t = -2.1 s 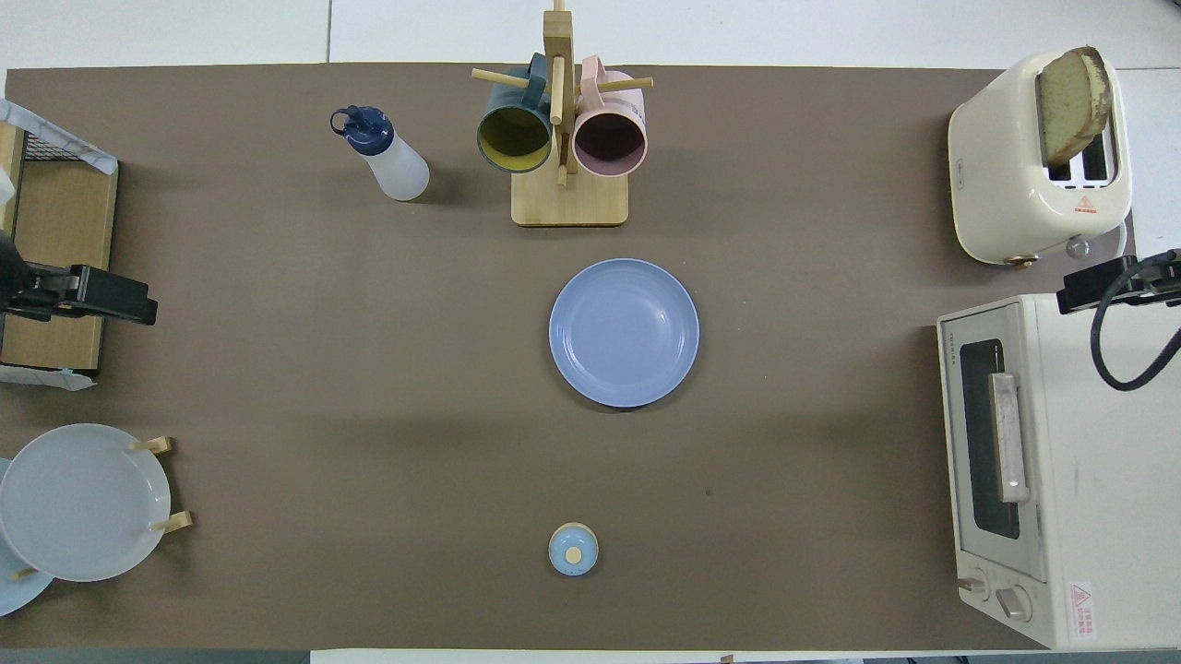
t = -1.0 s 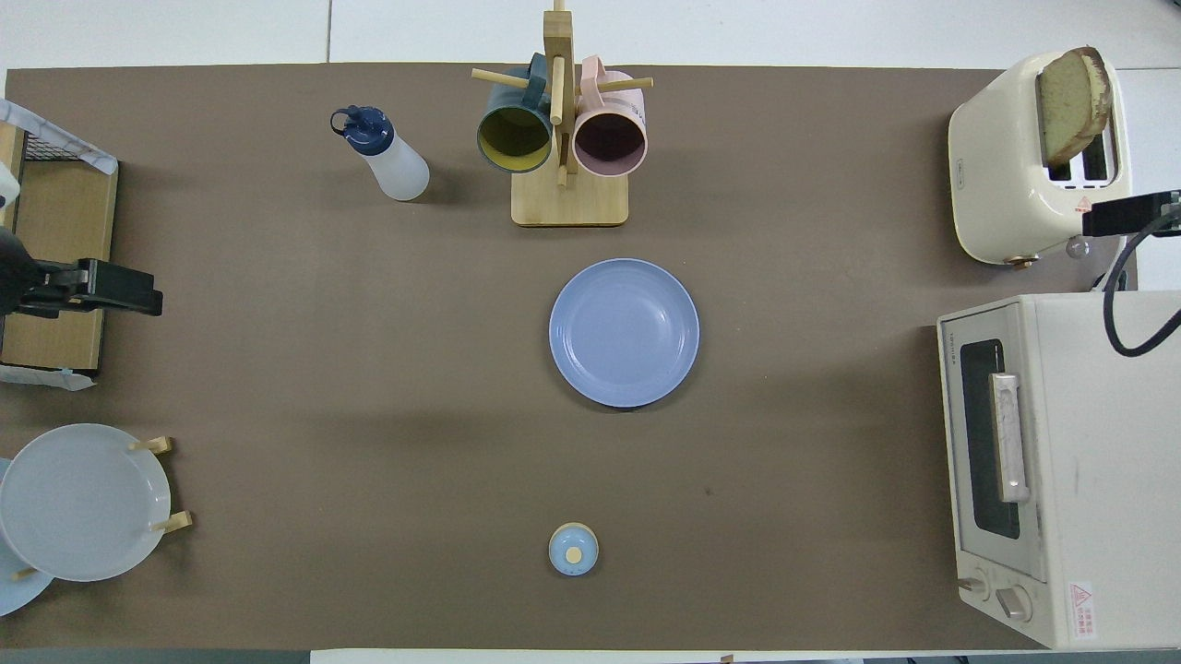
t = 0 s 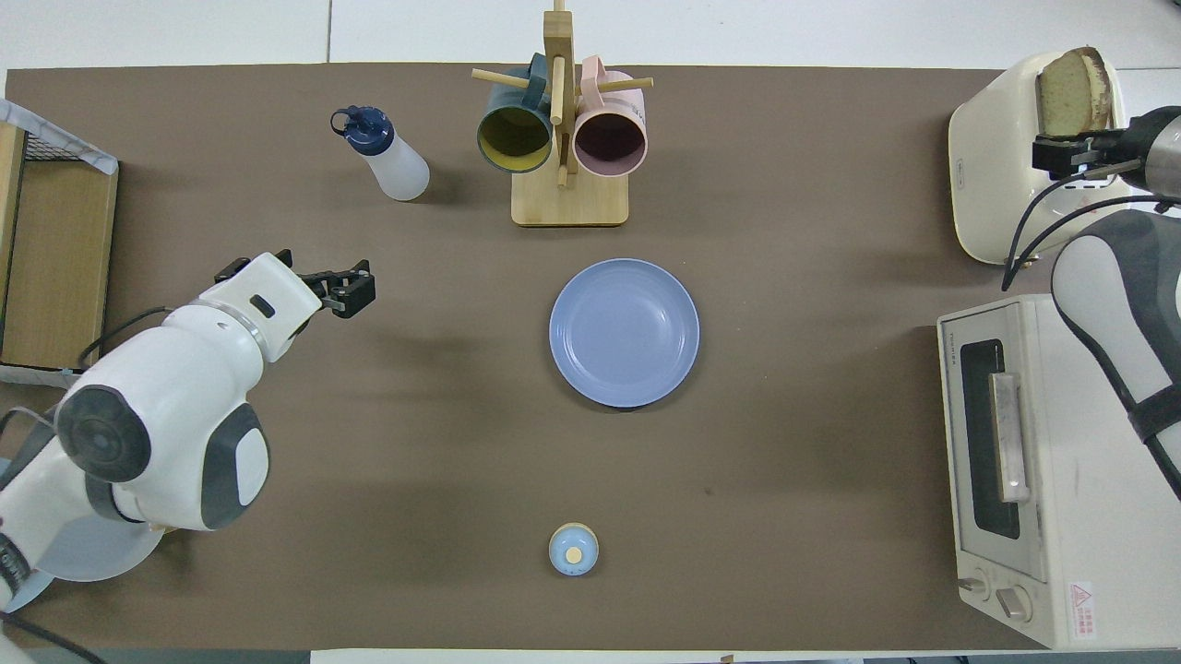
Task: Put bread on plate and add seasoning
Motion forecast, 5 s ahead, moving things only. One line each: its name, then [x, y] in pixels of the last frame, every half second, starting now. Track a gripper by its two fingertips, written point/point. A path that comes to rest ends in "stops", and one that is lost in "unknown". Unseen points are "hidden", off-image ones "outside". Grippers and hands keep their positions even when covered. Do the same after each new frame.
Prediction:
slice of bread: [1070, 111] [1071, 111] [1080, 121] [1047, 145] [894, 191] [690, 254] [602, 309] [593, 327] [613, 330] [633, 334] [645, 336]
white seasoning bottle with blue cap: [387, 157] [387, 157] [387, 157] [387, 157] [387, 157] [387, 157] [387, 157] [383, 156] [364, 152] [346, 148] [325, 178]
robot's left gripper: [361, 262]/[290, 254] [432, 260]/[370, 258] [423, 217]/[360, 219] [427, 178]/[363, 181] [425, 165]/[361, 168] [422, 152]/[358, 155] [424, 153]/[361, 157] [417, 151]/[371, 153] [400, 146]/[363, 148] [365, 132]/[329, 131] [345, 198]/[311, 180]
robot's right gripper: [1133, 121]/[1043, 138] [1124, 102]/[1067, 111] [1114, 98]/[1104, 102] [1133, 123]/[1126, 125] [906, 157]/[899, 160] [694, 243]/[688, 244] [613, 296]/[607, 297] [603, 319]/[597, 320] [622, 329]/[616, 330] [670, 328]/[665, 328] [690, 331]/[679, 332]

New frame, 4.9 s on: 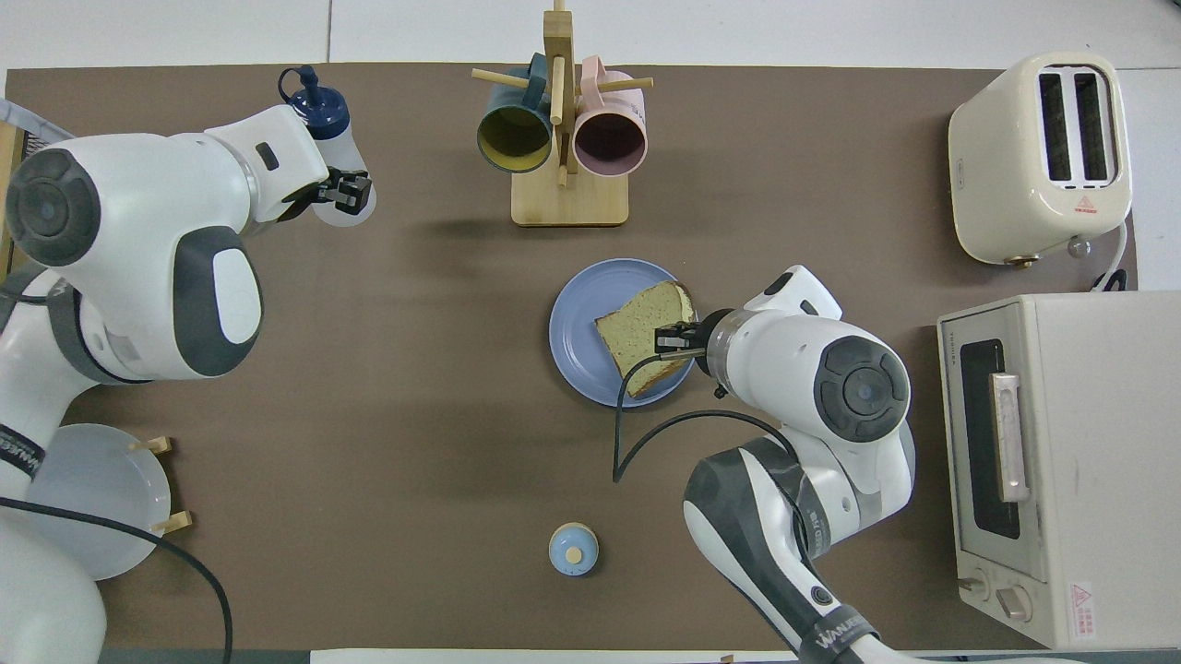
white seasoning bottle with blue cap: [332, 155] [327, 261] [385, 375] [399, 414] [406, 432] [406, 431] [408, 430] stops
robot's left gripper: [358, 177]/[323, 163] [324, 291]/[298, 259] [383, 415]/[371, 375] [401, 463]/[393, 421] [401, 461]/[395, 420] [403, 459]/[396, 417] [403, 457]/[397, 416] [404, 455]/[397, 413] stops
robot's right gripper: [686, 329]/[680, 329] [715, 314]/[674, 316] [731, 300]/[659, 304] [659, 334]/[580, 328] [539, 411]/[479, 405] [490, 423]/[444, 420] [488, 421]/[452, 419] [486, 423]/[457, 421] [474, 420]/[466, 420] [472, 416]/[468, 416] [492, 383]/[488, 381]

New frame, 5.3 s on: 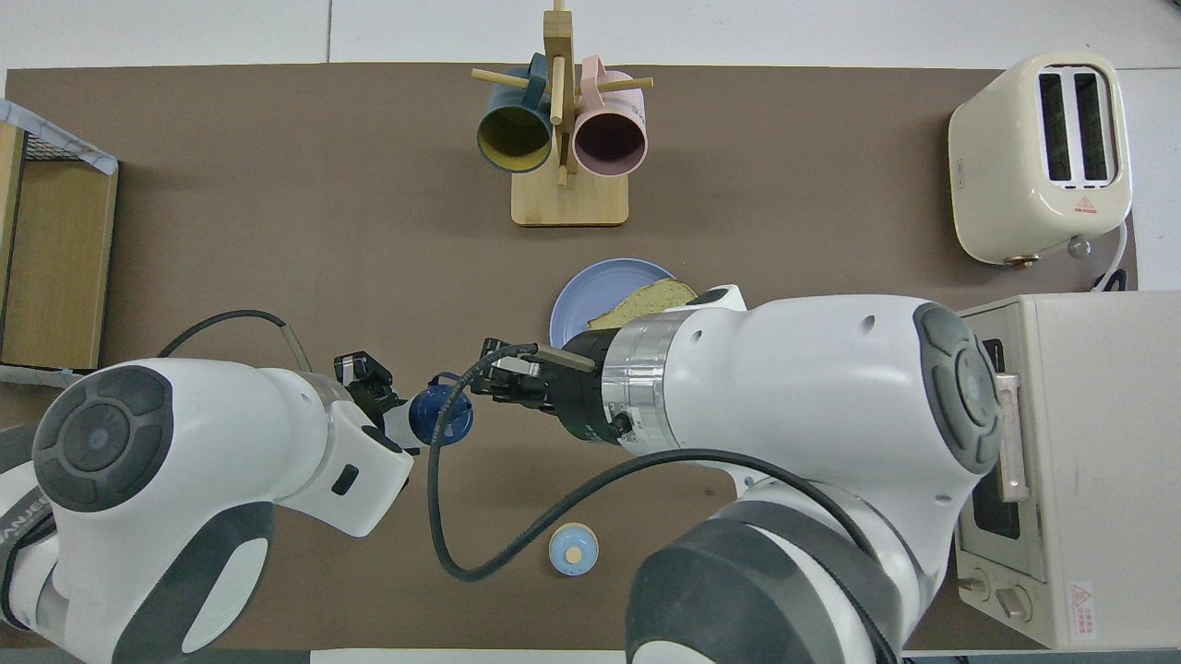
white seasoning bottle with blue cap: [413, 422] [432, 389] [451, 355] [470, 321] [506, 336] [508, 325] [512, 301] [525, 276] [532, 262] [528, 254] [539, 261]
robot's left gripper: [408, 447]/[401, 405] [407, 446]/[400, 405] [383, 409]/[372, 368] [427, 357]/[415, 319] [465, 362]/[458, 323] [475, 341]/[472, 303] [470, 313]/[472, 277] [477, 286]/[483, 250] [499, 264]/[512, 230] [489, 257]/[503, 224] [503, 264]/[517, 231]
robot's right gripper: [498, 388]/[480, 382] [600, 375]/[515, 363] [816, 312]/[730, 314] [1031, 315]/[930, 315] [1057, 284]/[960, 285] [1081, 301]/[980, 305] [1089, 289]/[990, 297] stops

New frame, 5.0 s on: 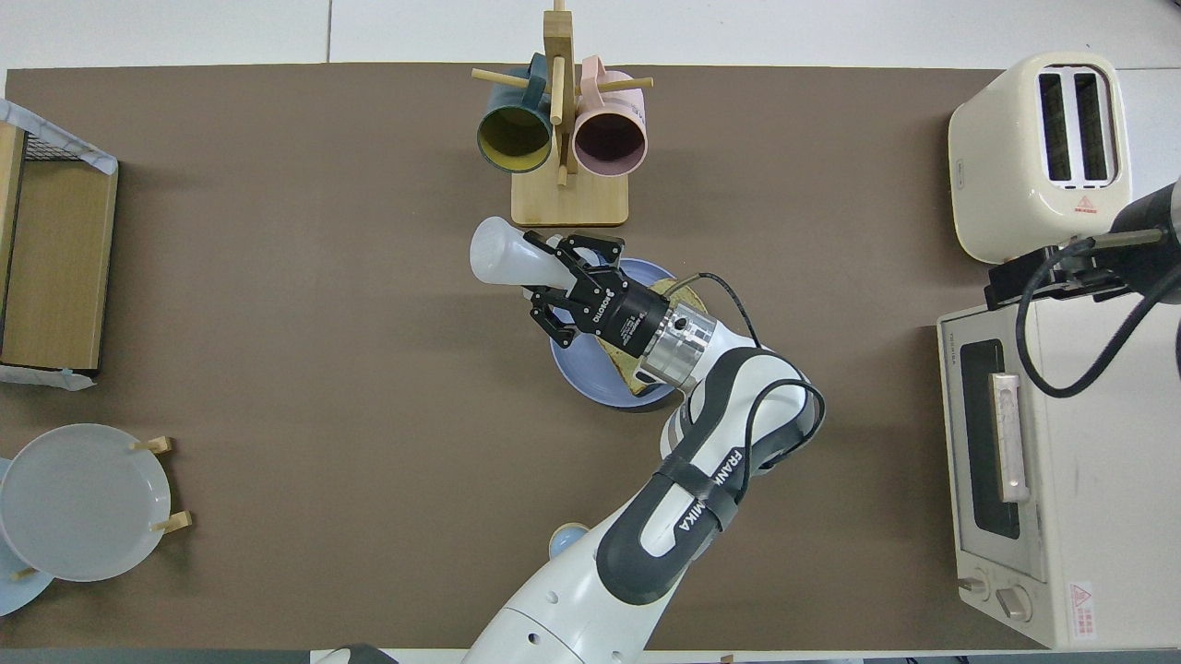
white seasoning bottle with blue cap: [544, 266] [513, 238] [532, 258] [509, 273] [461, 269] hidden [370, 148] [363, 155] [393, 177] [393, 186] [397, 190]
robot's left gripper: [507, 267]/[522, 234] [456, 233]/[467, 199] [515, 271]/[529, 238] [468, 272]/[471, 235] [400, 275]/[382, 237] [387, 204]/[351, 178] [401, 158]/[362, 147] [392, 163]/[355, 157] [416, 177]/[382, 171] [416, 185]/[384, 180] [419, 187]/[392, 183]

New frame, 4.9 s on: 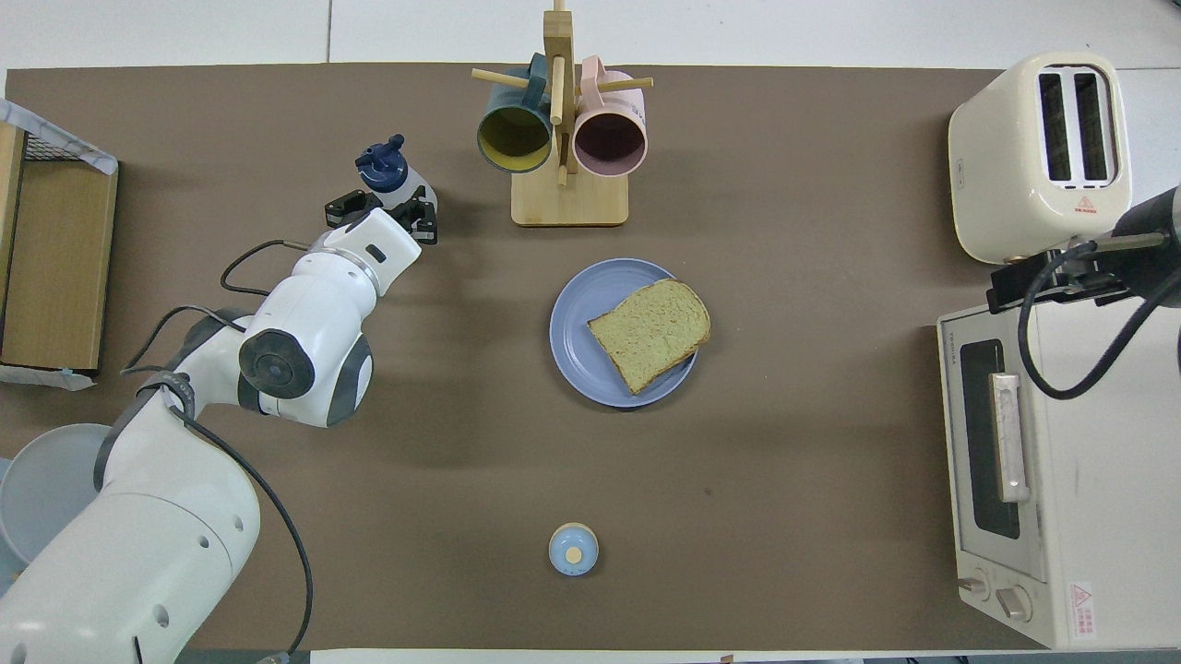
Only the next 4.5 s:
robot's left gripper: [418, 187]/[392, 183] [432, 194]/[375, 185] [435, 197]/[371, 186] [445, 208]/[382, 196] [451, 228]/[389, 216] [436, 284]/[366, 271] [310, 339]/[217, 321] [158, 337]/[63, 310] [98, 303]/outside [126, 312]/[29, 310]

